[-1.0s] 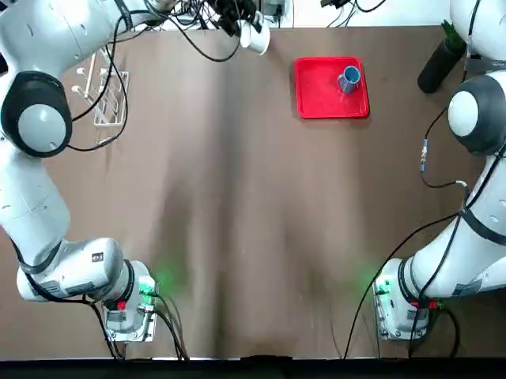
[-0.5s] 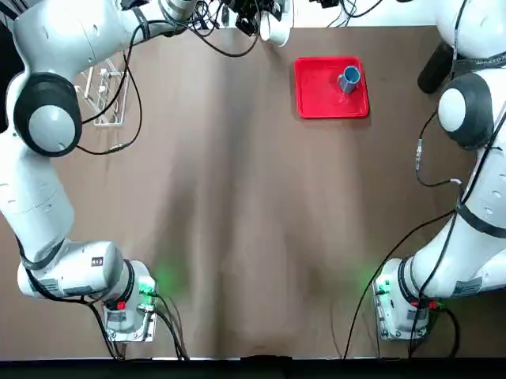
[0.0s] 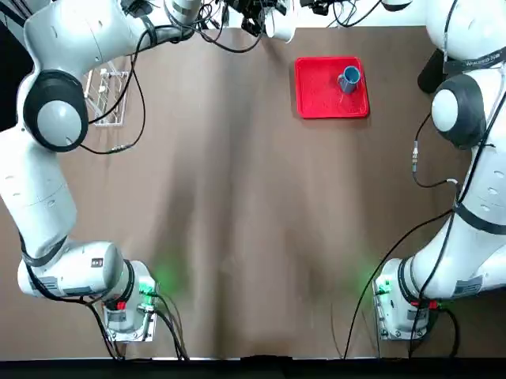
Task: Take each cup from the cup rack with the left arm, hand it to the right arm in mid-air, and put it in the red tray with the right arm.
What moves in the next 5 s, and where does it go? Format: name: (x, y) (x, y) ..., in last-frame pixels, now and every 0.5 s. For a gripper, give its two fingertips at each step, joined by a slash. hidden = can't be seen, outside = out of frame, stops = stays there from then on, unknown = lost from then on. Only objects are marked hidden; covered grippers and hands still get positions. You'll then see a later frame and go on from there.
white mug: (280, 24) (280, 18) (280, 11) (280, 10) (280, 8) (282, 10) (289, 21) (298, 37) (308, 52) (317, 57) (324, 58)
left gripper: (285, 13)/(275, 19) (284, 8)/(274, 14) (282, 1)/(272, 7) (282, 0)/(272, 6) (281, 0)/(271, 5) (273, 0)/(263, 8) (252, 1)/(244, 9) outside outside outside outside
right gripper: outside outside outside outside outside outside (294, 8)/(298, 13) (298, 25)/(304, 27) (306, 44)/(310, 43) (314, 52)/(318, 49) (322, 55)/(325, 51)

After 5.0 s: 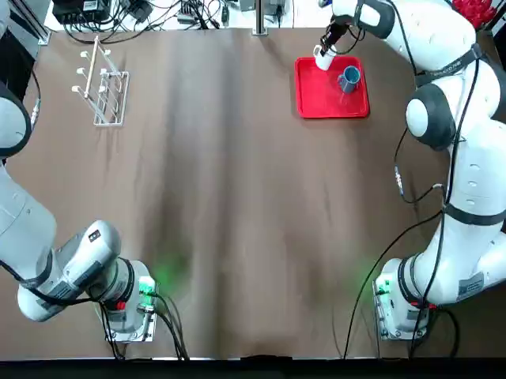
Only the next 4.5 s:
white mug: (324, 58) (324, 64) (323, 70) (324, 75) (324, 79) stops
right gripper: (322, 55)/(325, 51) (321, 64)/(324, 59) (321, 70)/(324, 65) (321, 75)/(325, 70) (320, 79)/(324, 71) (337, 66)/(344, 59) (366, 44)/(379, 40) (394, 21)/(414, 21) outside outside

